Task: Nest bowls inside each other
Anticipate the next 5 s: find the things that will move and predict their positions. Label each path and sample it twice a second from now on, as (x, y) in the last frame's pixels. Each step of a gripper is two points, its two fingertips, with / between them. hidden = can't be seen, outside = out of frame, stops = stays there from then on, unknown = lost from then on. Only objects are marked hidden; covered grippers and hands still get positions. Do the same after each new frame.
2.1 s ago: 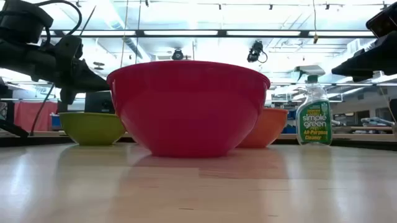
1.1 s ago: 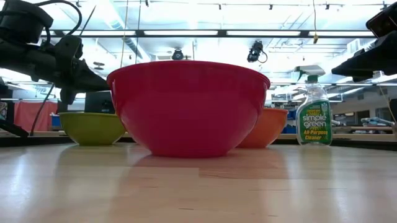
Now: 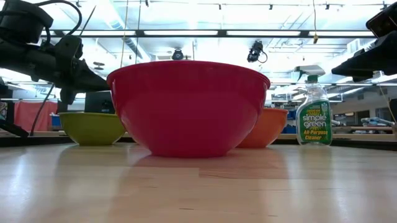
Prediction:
robot's left gripper: (111, 87)/(111, 86) (111, 87)/(111, 86) (116, 62)/(116, 61) (102, 16)/(102, 16) (114, 3)/(114, 2) (133, 5)/(133, 4) (134, 6)/outside (145, 8)/outside (141, 27)/(146, 12) (141, 27)/(146, 13) (143, 24)/(148, 9)
robot's right gripper: (340, 68)/(332, 72) (340, 68)/(332, 72) (340, 68)/(332, 72) (329, 53)/(324, 57) (314, 11)/(312, 24) (269, 11)/(272, 21) (219, 7)/(223, 15) (213, 18)/(215, 24) (259, 83)/(264, 85) (268, 116)/(280, 115) (271, 132)/(274, 131)

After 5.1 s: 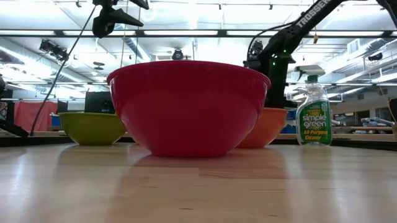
orange bowl: (249, 128) (258, 110) (243, 46) hidden hidden hidden hidden hidden hidden hidden hidden
robot's left gripper: (143, 24)/(148, 9) (143, 24)/(148, 9) (142, 28)/(149, 10) (146, 14)/outside (144, 17)/outside (133, 33)/(138, 16) (124, 44)/(130, 30) (117, 54)/(125, 41) (104, 72)/(112, 64) (81, 98)/(84, 100) (79, 106)/(78, 110)
robot's right gripper: (271, 131)/(272, 131) (280, 107)/(281, 107) (259, 61)/(260, 61) (222, 75)/(223, 75) (222, 104)/(222, 104) (219, 100)/(225, 105) (221, 78)/(228, 84) (228, 78)/(235, 83) (234, 61)/(240, 67) stops

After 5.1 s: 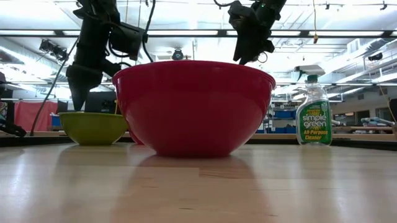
lime green bowl: (94, 129) (94, 129) (94, 129) (84, 109) (125, 57) (189, 47) hidden hidden hidden hidden hidden
robot's left gripper: (79, 106)/(78, 110) (93, 113)/(93, 117) (90, 127)/(90, 128) (82, 111)/(82, 111) (129, 44)/(129, 44) (183, 32)/(183, 32) (179, 93)/(177, 93) (183, 48)/(175, 33) (164, 32)/(166, 19) (136, 42)/(140, 29) (136, 43)/(141, 30)
robot's right gripper: (235, 61)/(240, 66) (233, 60)/(238, 64) (231, 59)/(236, 63) (232, 59)/(237, 63) (242, 64)/(246, 68) (258, 45)/(263, 49) (261, 45)/(266, 49) (258, 45)/(262, 49) (232, 72)/(237, 77) (211, 106)/(217, 110) (202, 123)/(212, 128)

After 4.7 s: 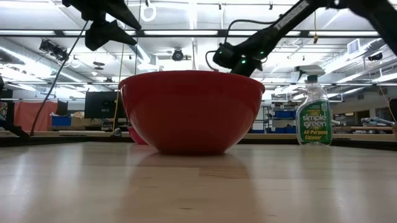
small pink bowl: (145, 135) (145, 135) (145, 135) (145, 135) (145, 135) (145, 135) (145, 135) (145, 135) (145, 135) (142, 128) (149, 104)
robot's left gripper: (136, 42)/(141, 29) (136, 43)/(141, 30) (142, 34)/(146, 19) (130, 60)/(138, 49) (127, 90)/(132, 88) (134, 110)/(131, 115) (139, 122)/(135, 127) (143, 127)/(138, 133) (140, 135)/(136, 140) (136, 142)/(136, 142) (141, 108)/(141, 108)
robot's right gripper: (206, 113)/(213, 118) (201, 129)/(211, 133) (210, 132)/(211, 133) (217, 93)/(218, 94) (210, 74)/(210, 74) (208, 94)/(211, 97) (217, 92)/(224, 98) (218, 73)/(225, 81) (217, 60)/(225, 69) (216, 58)/(224, 68) (220, 68)/(226, 74)

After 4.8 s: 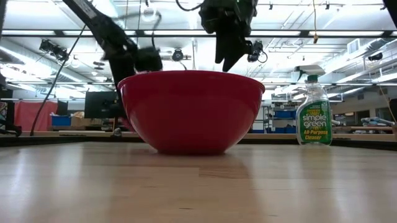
small pink bowl: (139, 122) (164, 78) (198, 55) hidden hidden hidden hidden hidden hidden hidden hidden
robot's left gripper: (137, 129)/(137, 129) (154, 72)/(154, 72) (195, 63)/(195, 64) (184, 109)/(183, 109) (188, 102)/(174, 100) (182, 85)/(171, 79) (155, 55)/(152, 47) (123, 52)/(125, 42) (103, 52)/(106, 40) (92, 45)/(94, 32) (94, 27)/(94, 13)
robot's right gripper: (220, 65)/(226, 72) (228, 66)/(232, 71) (254, 74)/(259, 79) (262, 66)/(268, 72) (258, 64)/(264, 70) (257, 63)/(264, 70) (273, 58)/(278, 67) (295, 44)/(296, 57) (303, 51)/(303, 64) (306, 48)/(305, 63) (308, 36)/(306, 49)

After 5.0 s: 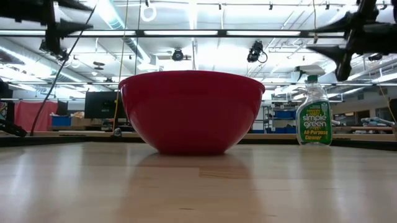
robot's left gripper: (94, 27)/(94, 13) (110, 19)/(110, 5) (116, 43)/(115, 34) (116, 65)/(117, 57) (113, 89)/(114, 82) (113, 89)/(114, 86) stops
robot's right gripper: (308, 36)/(306, 49) (312, 17)/(309, 30) (313, 18)/(308, 31) (307, 32)/(304, 45) (302, 63)/(302, 73) (302, 67)/(302, 70) stops

